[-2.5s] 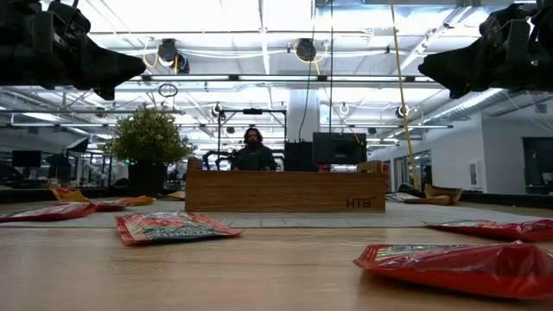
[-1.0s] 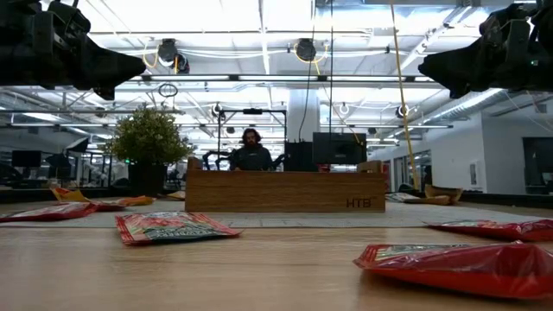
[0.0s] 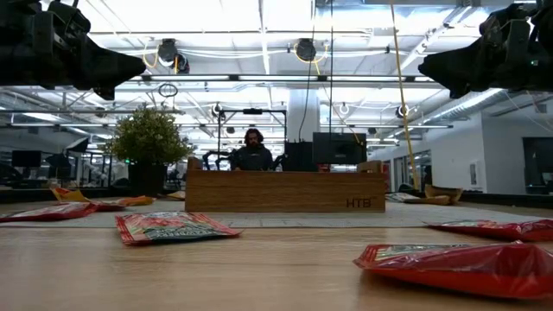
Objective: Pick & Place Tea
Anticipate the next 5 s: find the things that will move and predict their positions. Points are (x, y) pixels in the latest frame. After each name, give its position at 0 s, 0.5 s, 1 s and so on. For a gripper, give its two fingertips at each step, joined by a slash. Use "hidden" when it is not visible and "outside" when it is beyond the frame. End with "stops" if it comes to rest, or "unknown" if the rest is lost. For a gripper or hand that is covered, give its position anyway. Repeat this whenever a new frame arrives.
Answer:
tan tea packet: (442, 194) (442, 194) (442, 194) (442, 194) (442, 194) (442, 194) (442, 194) (442, 194) (440, 192) (436, 191) (426, 185)
robot's right gripper: (424, 78)/(420, 84) (424, 78)/(420, 84) (422, 77)/(419, 90) (412, 85)/(414, 92) (433, 162)/(437, 156) (448, 182)/(452, 174) (438, 181)/(443, 174) (441, 193)/(446, 186) (445, 198)/(449, 191) (442, 194)/(442, 193) (426, 186)/(426, 186)

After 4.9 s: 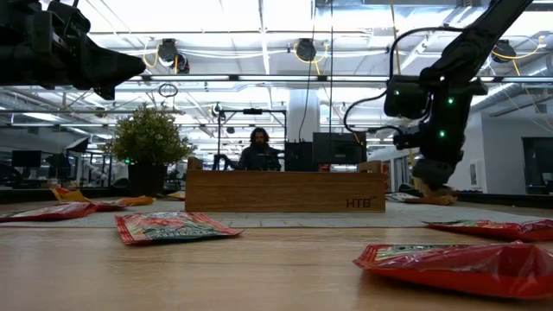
tan tea packet: (434, 189) (388, 153) (331, 94) (311, 66) (346, 110) (340, 145) (336, 155) (336, 160) (338, 173) (332, 178) (330, 180)
robot's right gripper: (434, 191)/(434, 191) (391, 151)/(391, 151) (336, 83)/(336, 83) (313, 29)/(313, 29) (350, 100)/(350, 100) (342, 135)/(342, 135) (338, 146)/(338, 146) (337, 151)/(337, 151) (338, 169)/(338, 169) (330, 167)/(329, 167) (320, 153)/(319, 152)

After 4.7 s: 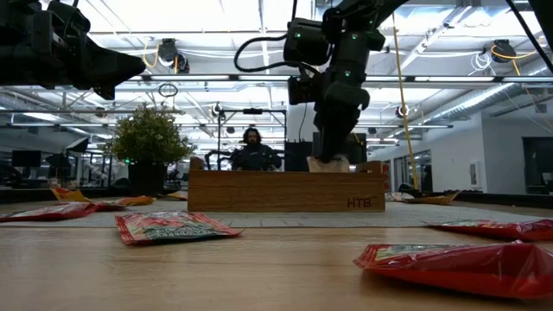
tan tea packet: (329, 179) (331, 181) (331, 181) (332, 180) (334, 179) (335, 178) (339, 175) (337, 187) (338, 188) (339, 189) (334, 185)
robot's right gripper: (324, 165)/(324, 165) (313, 138)/(312, 138) (342, 179)/(342, 179) (336, 188)/(336, 188) (335, 202)/(335, 202) (330, 198)/(330, 198) (323, 156)/(323, 156) (326, 171)/(326, 171) (334, 168)/(334, 168) (348, 196)/(348, 196) (337, 189)/(337, 189)

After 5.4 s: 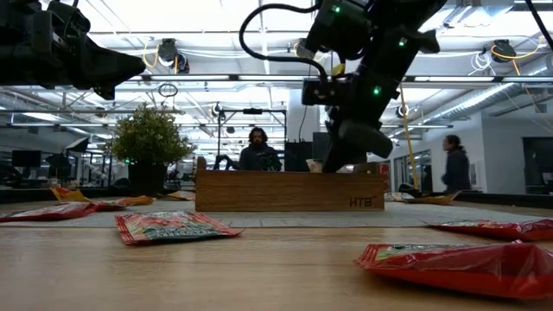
brown patterned tea packet: (401, 197) (401, 197) (401, 197) (401, 197) (401, 197) (401, 197) (401, 197) (401, 197) (401, 197) (400, 198) (395, 184)
robot's right gripper: (324, 176)/(324, 176) (337, 193)/(337, 193) (335, 205)/(335, 205) (330, 198)/(330, 198) (329, 178)/(329, 178) (377, 136)/(377, 135) (392, 164)/(396, 160) (407, 181)/(420, 182) (394, 202)/(410, 205) (400, 204)/(408, 205) (403, 195)/(404, 195)

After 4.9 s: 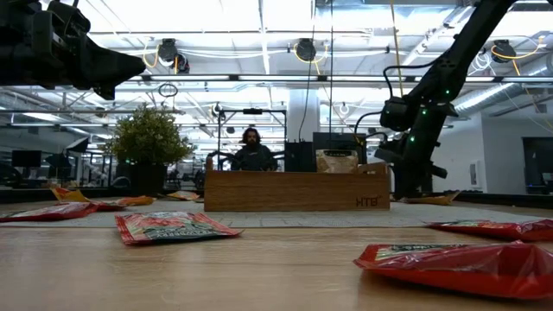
brown patterned tea packet: (398, 197) (380, 133) (366, 107) (364, 95) (356, 79) (345, 70) (340, 72) (339, 67) stops
robot's left gripper: (148, 66)/(145, 62) (148, 66)/(145, 62) (148, 60)/(145, 56) (147, 44)/(143, 39) (186, 59)/(187, 52) (294, 61)/(296, 55) (324, 60)/(331, 47) (321, 62)/(331, 48) (319, 64)/(328, 52) (324, 57)/(330, 48) (328, 54)/(328, 54)
robot's right gripper: (403, 203)/(404, 203) (384, 132)/(385, 132) (376, 107)/(377, 107) (374, 93)/(374, 93) (369, 80)/(369, 81) (349, 82)/(349, 82) (351, 73)/(351, 73) (351, 67)/(351, 67) stops

